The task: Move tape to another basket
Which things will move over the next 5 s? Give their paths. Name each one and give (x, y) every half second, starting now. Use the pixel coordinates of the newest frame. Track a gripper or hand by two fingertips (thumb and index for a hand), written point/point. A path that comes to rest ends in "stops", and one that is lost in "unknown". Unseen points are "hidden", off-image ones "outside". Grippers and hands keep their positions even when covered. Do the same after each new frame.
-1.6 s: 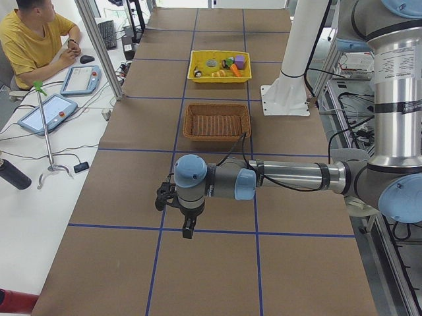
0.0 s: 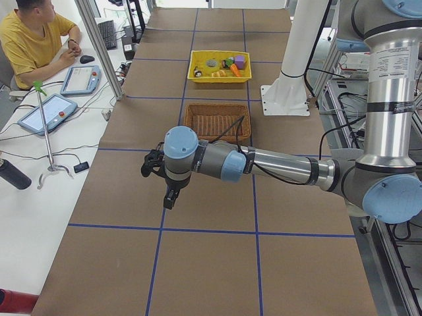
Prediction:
yellow tape roll: (211, 66) (211, 66) (211, 66) (211, 66) (211, 66) (211, 66) (210, 64) (207, 58) (196, 48) (189, 45) (184, 47)
robot's left gripper: (171, 204)/(181, 183) (166, 198)/(177, 177) (163, 189)/(175, 168) (164, 195)/(175, 175) (163, 198)/(175, 177) (162, 200)/(174, 179) (162, 200)/(174, 180) (162, 200)/(174, 180) (162, 186)/(175, 166) (163, 146)/(175, 128) (171, 106)/(180, 88)
robot's right gripper: (206, 1)/outside (204, 2)/outside (201, 13)/(196, 11) (203, 38)/(199, 33) (210, 57)/(205, 50) (210, 62)/(205, 56) (208, 64)/(205, 61) (201, 52)/(199, 51) (190, 40)/(189, 38) (184, 38)/(183, 36) (181, 43)/(180, 42)

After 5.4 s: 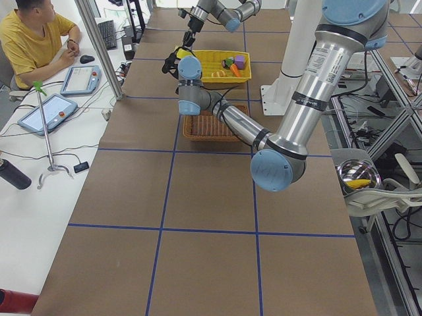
yellow tape roll: (185, 55) (190, 57) (195, 59) hidden hidden hidden hidden hidden (197, 101) (198, 110) (199, 117)
hand on the left: (70, 50)/(76, 53) (70, 50)/(76, 53) (70, 50)/(76, 53) (67, 48)/(73, 52) (62, 45)/(68, 51) (58, 42)/(63, 49) outside outside outside outside outside
hand on the right: (69, 49)/(75, 55) (69, 49)/(75, 55) (69, 49)/(75, 55) (67, 46)/(72, 52) (65, 42)/(69, 48) (62, 38)/(66, 44) (47, 42)/(48, 48) (24, 51)/(21, 56) (12, 57)/(6, 62) (19, 58)/(14, 63) (23, 58)/(19, 62)
robot's left gripper: (181, 90)/(190, 75) (188, 75)/(196, 59) (190, 74)/(197, 57) (191, 75)/(198, 58) (191, 73)/(196, 59) (190, 71)/(192, 61) (190, 77)/(192, 66) (193, 93)/(194, 83) (192, 108)/(192, 99) (193, 116)/(193, 107) (195, 119)/(196, 109)
robot's right gripper: (182, 51)/(181, 50) (187, 58)/(186, 57) (192, 62)/(191, 61) (193, 62)/(191, 61) (194, 64)/(193, 63) (200, 61)/(196, 59) (192, 50)/(189, 47) (180, 33)/(179, 27) (186, 17)/(183, 11) (197, 6)/(196, 1) (201, 6)/(200, 1)

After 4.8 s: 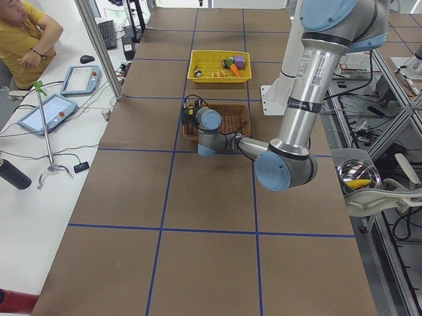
hand on the right: (23, 59)/(19, 63) (24, 57)/(19, 61) (24, 55)/(19, 58) (26, 53)/(20, 55) (26, 52)/(20, 55) (25, 53)/(20, 55) (25, 53)/(19, 55) (24, 52)/(18, 55) (24, 52)/(18, 55) (25, 52)/(19, 55) (30, 51)/(25, 54)
robot's left gripper: (194, 117)/(195, 108) (195, 122)/(197, 112) (189, 124)/(193, 108) (172, 128)/(177, 111) (151, 158)/(160, 141) (145, 203)/(158, 184) (158, 250)/(171, 228) (172, 255)/(181, 230) (173, 244)/(177, 219) (168, 240)/(173, 215) (170, 243)/(177, 219)

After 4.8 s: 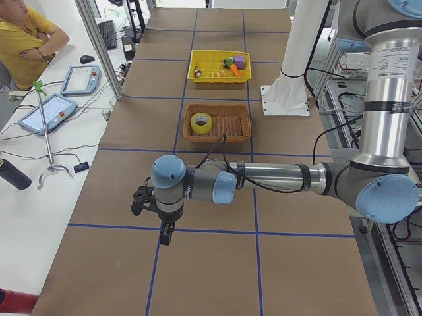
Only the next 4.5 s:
hand on the left: (42, 34)/(47, 37) (48, 36)/(53, 39) (54, 38)/(60, 42) (59, 41)/(66, 44) (52, 34)/(57, 33) (45, 29)/(49, 23) (55, 38)/(60, 36) (65, 47)/(72, 49) (69, 51)/(76, 53) (69, 51)/(76, 53)
hand on the right: (25, 52)/(20, 55) (38, 50)/(35, 54) (51, 48)/(50, 53) (64, 46)/(65, 52) (66, 47)/(67, 53) (67, 49)/(68, 55) stops
robot's left gripper: (168, 240)/(174, 216) (174, 247)/(181, 222) stops

